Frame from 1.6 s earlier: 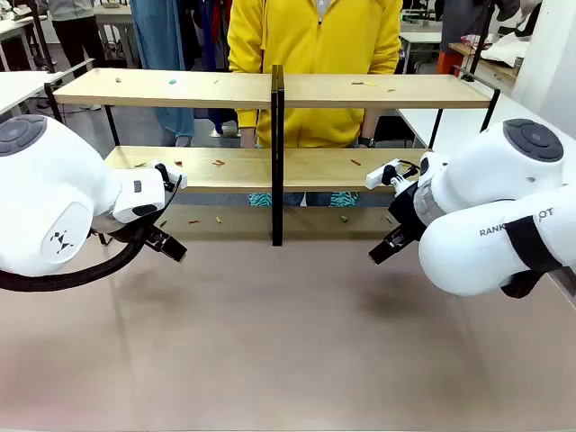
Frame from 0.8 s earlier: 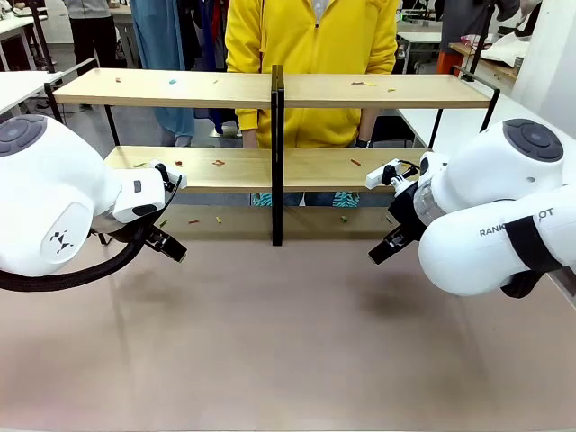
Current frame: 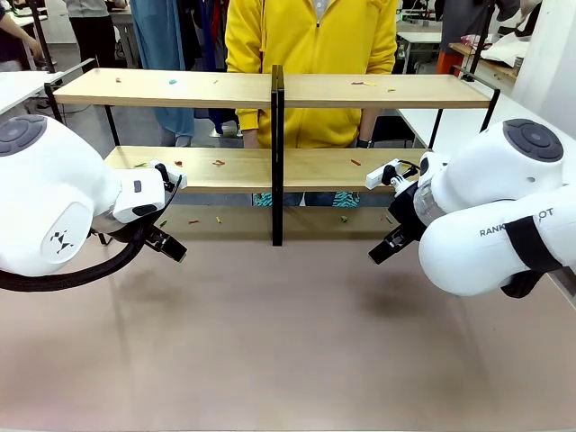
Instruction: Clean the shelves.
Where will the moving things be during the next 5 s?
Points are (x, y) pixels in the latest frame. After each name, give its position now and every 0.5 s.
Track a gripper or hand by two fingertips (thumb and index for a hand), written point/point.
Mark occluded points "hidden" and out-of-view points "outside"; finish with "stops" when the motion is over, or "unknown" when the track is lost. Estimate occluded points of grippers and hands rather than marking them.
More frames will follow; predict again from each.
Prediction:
teal microfiber duster: (346, 196) (346, 196) (341, 182) (320, 113) (299, 43) (357, 5) (366, 1) (385, 5) (404, 25) stops
hand on the right: (353, 175)/(358, 185) (353, 175)/(358, 185) (351, 162)/(355, 172) (340, 99)/(336, 109) (329, 35)/(318, 46) (344, 1)/(335, 3) outside (369, 2)/(360, 7) (369, 8)/(362, 20) stops
robot's left gripper: (185, 257)/(155, 238) (192, 238)/(163, 218) (26, 98)/outside outside (85, 100)/(24, 59) (102, 58)/(39, 28) (114, 49)/(52, 27) (138, 72)/(81, 49) (150, 79)/(95, 56) stops
robot's right gripper: (402, 235)/(372, 256) (418, 223)/(384, 238) (570, 112)/(527, 120) (574, 47)/(521, 69) (516, 59)/(464, 85) (516, 65)/(466, 89) (511, 71)/(462, 93) (509, 74)/(462, 95) (510, 74)/(462, 95) (510, 74)/(462, 95) (488, 62)/(432, 77)

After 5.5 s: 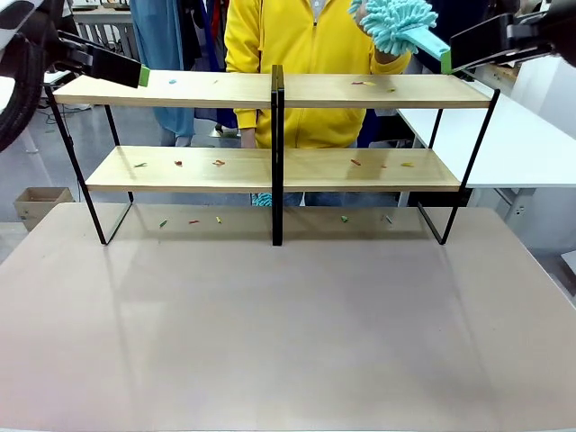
teal microfiber duster: (400, 27) (396, 29) (393, 31) (394, 31) (396, 29) (399, 31) (402, 33) (404, 34) (405, 36) (409, 41) (504, 13)
hand on the left: (256, 175)/(250, 185) (256, 175)/(250, 185) (256, 175)/(250, 185) (256, 175)/(250, 185) (256, 175)/(250, 185) (257, 175)/(251, 185) (259, 175)/(253, 185) (262, 175)/(256, 185) (265, 178)/(259, 188) (265, 187)/(258, 197) (252, 197)/(244, 205)
hand on the right: (364, 6)/(357, 19) (363, 6)/(356, 18) (362, 6)/(356, 18) (363, 6)/(356, 18) (364, 5)/(357, 17) (366, 6)/(360, 18) (370, 8)/(362, 19) (372, 9)/(365, 21) (372, 37)/(368, 49) (367, 169)/(373, 182) (359, 196)/(362, 205)
robot's right gripper: (512, 56)/(445, 61) (492, 65)/(428, 71) (491, 67)/(427, 74) (476, 56)/(446, 20) (476, 59)/(454, 13) (432, 74)/(420, 24) (413, 63)/(406, 40) (409, 58)/(407, 49) (410, 59)/(408, 53) (416, 68)/(414, 61) outside

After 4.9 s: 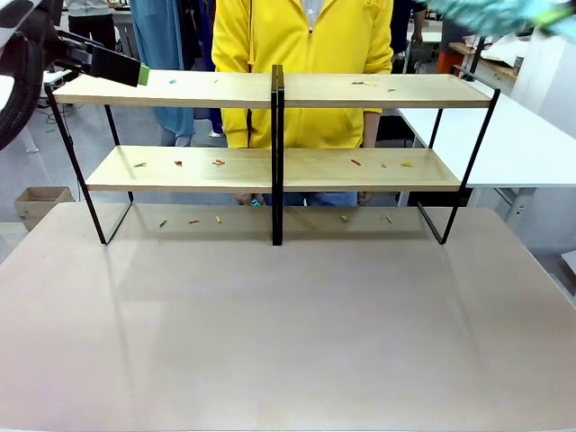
teal microfiber duster: (504, 13) hidden hidden hidden hidden hidden (513, 162) (509, 205) (508, 216) (443, 198) (399, 184)
teal microfiber duster: (256, 200) hidden (279, 194) (313, 143) (293, 142) (233, 93) (245, 126) (219, 126) (185, 125) (157, 126) (136, 128)
hand on the left: (252, 196)/(244, 204) (251, 199)/(242, 207) (274, 173)/(268, 184) (290, 142)/(280, 155) (274, 121)/(268, 127) (222, 50)/(214, 59) (246, 83)/(237, 90) (235, 83)/(225, 90) (216, 81)/(204, 87) (196, 82)/(185, 86) (185, 84)/(173, 89)
hand on the right: (359, 195)/(363, 204) (357, 198)/(361, 206) (305, 185)/(307, 202) (328, 139)/(320, 154) (339, 163)/(340, 178) (353, 175)/(357, 185) (343, 171)/(346, 184) stops
robot's right gripper: (525, 37)/(523, 30) outside outside outside outside outside outside outside outside (507, 234)/(502, 234) (461, 223)/(456, 222)

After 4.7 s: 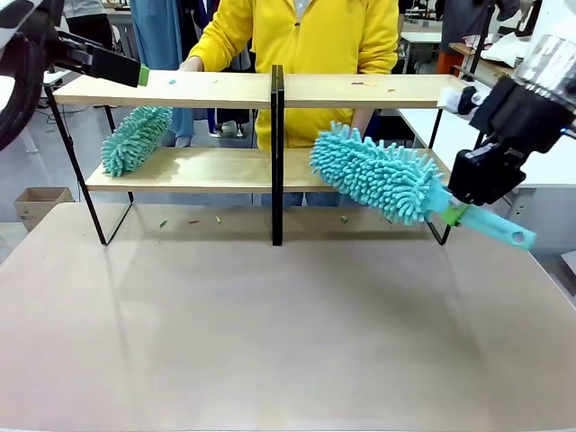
teal microfiber duster: (410, 189) (391, 181) (376, 176) (388, 177) (445, 169) (427, 163) (429, 175) (467, 136) (513, 63) hidden hidden
teal microfiber duster: (147, 127) (128, 129) (119, 129) (153, 120) (215, 114) (262, 170) hidden hidden hidden (248, 163) (248, 163)
hand on the left: (189, 82)/(177, 86) (183, 85)/(171, 90) (181, 89)/(168, 94) (199, 92)/(188, 97) (237, 99)/(228, 106) (261, 145)/(253, 154) (259, 177)/(253, 186) (253, 194)/(247, 202) (248, 175)/(242, 182) (240, 126)/(233, 134) (246, 119)/(238, 128)
hand on the right: (343, 173)/(346, 185) (343, 173)/(346, 185) (345, 173)/(347, 185) (348, 172)/(351, 184) (352, 171)/(355, 184) (364, 171)/(366, 184) (352, 183)/(355, 194) (345, 194)/(347, 204) (345, 191)/(348, 201) (344, 178)/(344, 191) (349, 175)/(349, 188)
robot's right gripper: (454, 222)/(449, 221) (449, 221)/(444, 220) (400, 209)/(395, 208) (404, 209)/(400, 208) (453, 201)/(447, 199) (438, 193)/(432, 192) (424, 198)/(419, 196) (563, 221)/(562, 218) outside outside outside

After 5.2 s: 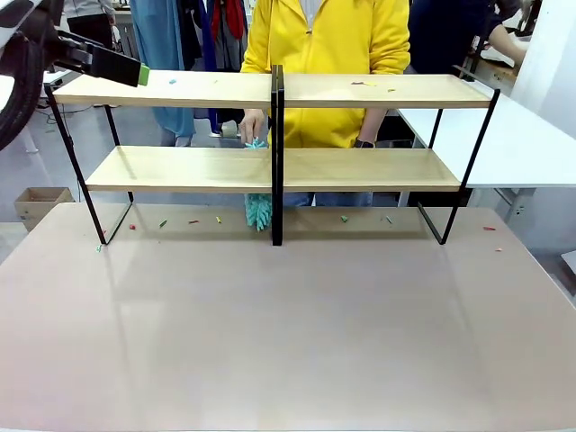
teal microfiber duster: hidden hidden (495, 23) (413, 45) (331, 47) (299, 60) (285, 63) (273, 64) (243, 69) (210, 74) (185, 78)
teal microfiber duster: (257, 183) (236, 190) (193, 193) (160, 194) (142, 194) (167, 190) (208, 187) (250, 184) hidden hidden hidden
hand on the left: (257, 136)/(249, 144) (251, 141)/(242, 147) (222, 144)/(212, 149) (198, 145)/(185, 149) (186, 145)/(173, 149) (200, 146)/(188, 150) (223, 149)/(212, 155) (247, 154)/(238, 162) (252, 172)/(245, 179) (253, 193)/(247, 200) (253, 198)/(247, 205)
hand on the right: (350, 175)/(350, 188) (347, 189)/(348, 199) (345, 191)/(347, 200) (345, 191)/(348, 200) (347, 191)/(350, 200) (346, 192)/(350, 201) (347, 191)/(350, 201) (350, 189)/(352, 200) (352, 192)/(355, 202) (354, 195)/(358, 205) (357, 197)/(361, 206)
robot's right gripper: outside outside outside (465, 104)/(462, 107) (418, 91)/(415, 94) (341, 91)/(334, 92) (338, 84)/(332, 85) (306, 86)/(298, 87) (264, 92)/(257, 92) (233, 100)/(226, 100) (213, 111)/(206, 111)

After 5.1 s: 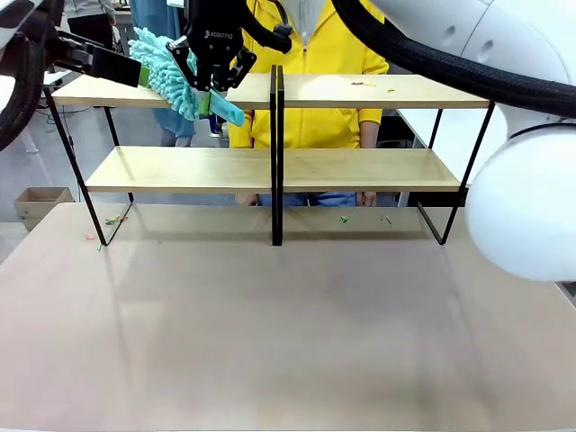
teal microfiber duster: (181, 79) (184, 84) (182, 83) (185, 76) (186, 77) (187, 79) (179, 79) (176, 72) (203, 39) (228, 17) (248, 4)
teal microfiber duster: hidden (267, 185) (336, 79) (323, 55) (357, 59) (400, 66) (426, 60) (411, 36) (342, 127) hidden hidden
hand on the left: (253, 198)/(247, 205) (260, 158)/(253, 166) (297, 73)/(288, 83) (313, 27)/(305, 39) (351, 27)/(343, 38) (391, 34)/(384, 45) (405, 37)/(399, 52) (368, 40)/(361, 55) (306, 108)/(299, 120) (274, 161)/(267, 170) (262, 191)/(256, 198)
hand on the right: (357, 197)/(362, 206) (352, 185)/(352, 196) (362, 176)/(364, 188) (369, 175)/(372, 186) (375, 179)/(375, 191) (381, 179)/(382, 191) (385, 177)/(387, 189) (383, 178)/(384, 190) (374, 182)/(374, 194) (367, 188)/(368, 199) (362, 195)/(365, 204)
robot's right gripper: (214, 113)/(207, 113) (228, 116)/(222, 117) (226, 113)/(220, 113) (229, 107)/(223, 108) (233, 102)/(228, 103) (240, 102)/(235, 103) (248, 104)/(244, 106) (259, 86)/(257, 87) (270, 73)/(268, 74) (306, 19)/(302, 19) (309, 21)/(305, 21)

